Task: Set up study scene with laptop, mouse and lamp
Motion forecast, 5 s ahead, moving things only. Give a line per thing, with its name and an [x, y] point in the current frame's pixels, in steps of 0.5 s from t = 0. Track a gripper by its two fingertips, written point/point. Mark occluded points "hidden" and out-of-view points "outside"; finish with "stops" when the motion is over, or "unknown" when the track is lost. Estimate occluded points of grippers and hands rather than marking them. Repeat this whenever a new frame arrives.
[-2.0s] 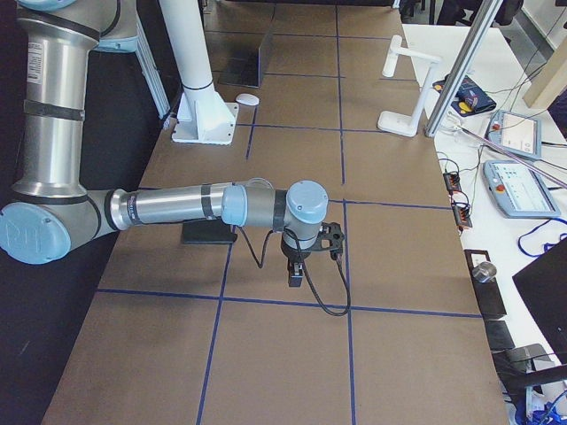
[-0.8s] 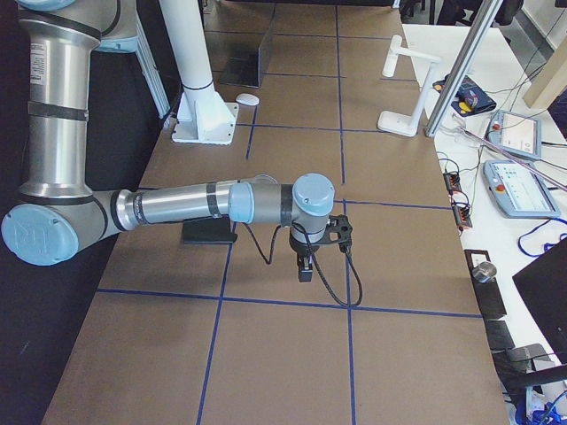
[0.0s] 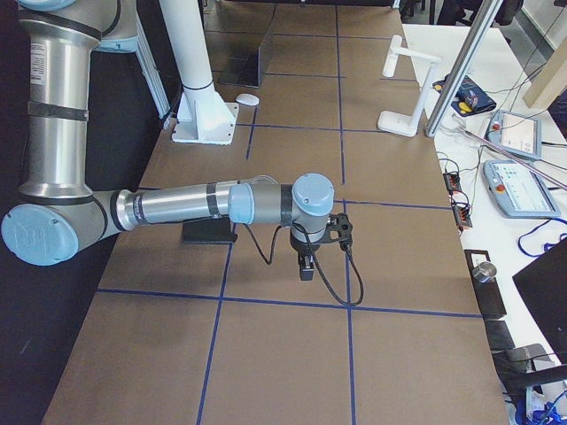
grey laptop: [249, 62] [249, 62] [249, 62] [249, 62] [249, 62] [249, 62] [249, 62] [256, 61] [271, 62] [294, 76] [315, 89]
robot's left gripper: outside/[302, 3] [287, 3]/[291, 12] [271, 12]/[282, 21] [265, 17]/[280, 23] [261, 24]/[277, 30] [257, 29]/[271, 34] [259, 32]/[269, 35] [268, 33]/[269, 34] [293, 30]/[294, 30] [316, 39]/[317, 39] [333, 55]/[334, 55]
robot's right gripper: [301, 245]/[304, 275] [301, 243]/[305, 272] [301, 241]/[306, 270] [304, 239]/[310, 268] [304, 239]/[310, 267] [304, 238]/[310, 266] [304, 237]/[310, 266] [305, 237]/[311, 266] [305, 236]/[311, 264] [305, 236]/[312, 264] [308, 239]/[314, 268]

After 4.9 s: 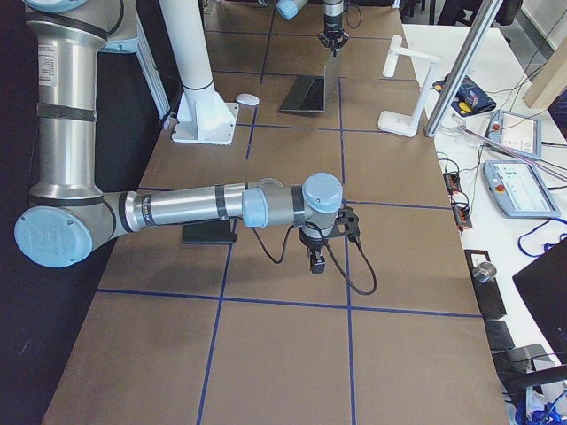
grey laptop: [315, 88] [317, 100] [320, 112] [323, 121] [327, 121] stops
robot's left gripper: [331, 53]/[333, 53] [337, 74]/[339, 74] [340, 89]/[341, 89] [346, 90]/[348, 90] [346, 89]/[353, 89] [344, 87]/[360, 85] [343, 74]/[358, 72] [335, 68]/[350, 66] stops
robot's right gripper: [307, 239]/[314, 267] [308, 239]/[315, 268] [308, 238]/[315, 266] [308, 236]/[315, 264] [311, 232]/[317, 261] [311, 219]/[317, 246] [294, 200]/[293, 225] [263, 196]/[258, 220] [240, 212]/[235, 235] [231, 222]/[226, 243] [225, 228]/[221, 248]

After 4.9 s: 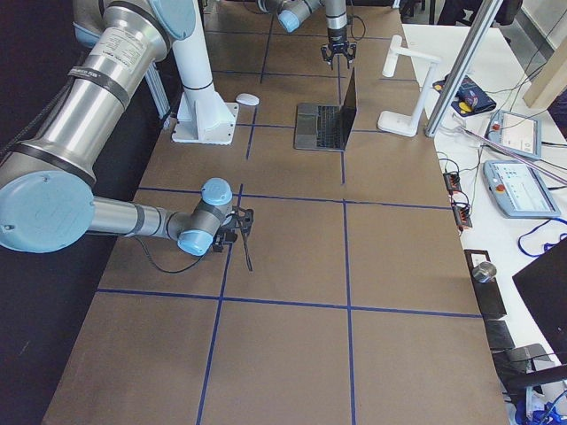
black mouse pad: [209, 230] [209, 230] [210, 221] [235, 205] [275, 185] [310, 170] [327, 169] [332, 169] stops
robot's left gripper: [333, 67]/[348, 67] [333, 67]/[348, 66] [333, 67]/[348, 66] [333, 67]/[348, 66] [335, 65]/[350, 64] [333, 61]/[348, 60] [330, 58]/[345, 57] [325, 58]/[340, 58] [295, 61]/[309, 66] [263, 75]/[270, 83] [255, 79]/[255, 90]
robot's right gripper: [226, 228]/[221, 248] [223, 231]/[219, 247] [222, 236]/[222, 237] [233, 207]/[233, 208] [275, 186]/[275, 186] [321, 177]/[321, 177] [341, 175]/[341, 175] [348, 169]/[347, 177] [357, 159]/[352, 179] [364, 158]/[358, 180] [366, 158]/[359, 180]

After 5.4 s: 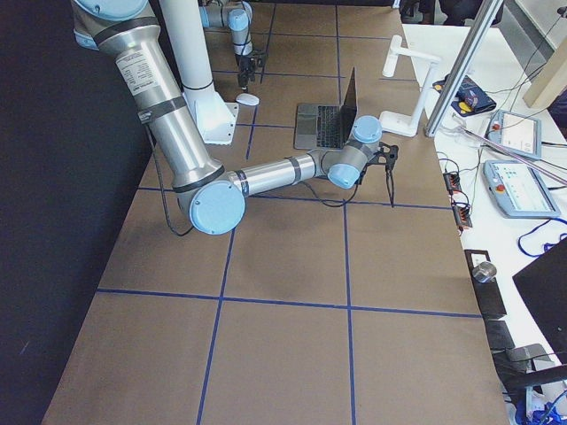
white mouse: [247, 99] [247, 99] [247, 99] [247, 99] [247, 99] [247, 99] [249, 98] [254, 98] [264, 104] [274, 109] [287, 122]
robot's left gripper: [252, 80]/[246, 91] [255, 82]/[246, 93] [255, 88]/[246, 98] [255, 92]/[246, 102] [254, 92]/[245, 102] [254, 93]/[245, 103] [249, 94]/[243, 101] [259, 91]/[254, 98] [271, 91]/[266, 98] [276, 103]/[272, 110] [287, 120]/[283, 128]

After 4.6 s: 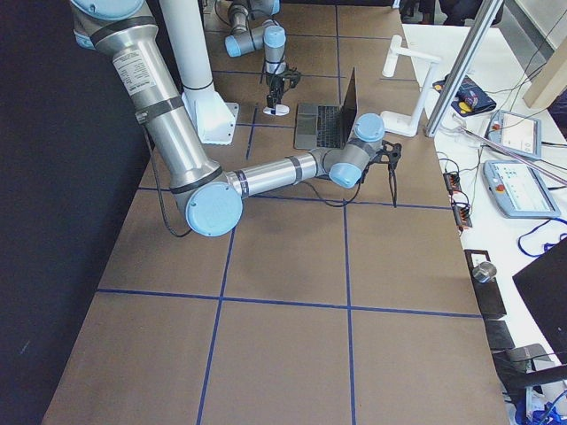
white mouse: [276, 110] [290, 125] [303, 140] [317, 152] [332, 158] [335, 160] [336, 161] stops
robot's left gripper: [277, 105]/[273, 112] [290, 124]/[286, 131] [304, 139]/[301, 148] [318, 150]/[316, 159] [332, 154]/[331, 163] [341, 154]/[340, 163] [338, 156]/[338, 165] [333, 159]/[333, 167] stops
robot's right gripper: [368, 156]/[362, 178] [371, 160]/[364, 182] [374, 165]/[366, 188] stops

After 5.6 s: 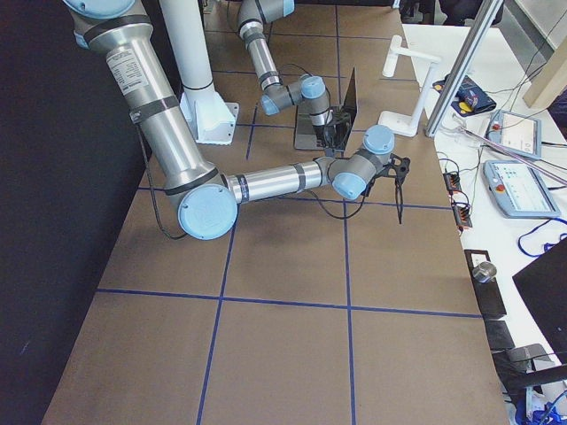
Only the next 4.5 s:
robot's left gripper: [334, 154]/[334, 166] [330, 141]/[330, 152] [330, 109]/[330, 117] [338, 80]/[337, 87] [341, 57]/[337, 64] [342, 32]/[338, 38] [339, 11]/[335, 18] outside/[330, 1] outside outside
robot's right gripper: [375, 170]/[367, 192] [384, 180]/[379, 203] [386, 190]/[386, 215] [363, 187]/[364, 212] [345, 178]/[345, 202] [334, 182]/[333, 207] [313, 204]/[314, 230] [293, 235]/[295, 263] [288, 246]/[290, 275] [288, 246]/[290, 275]

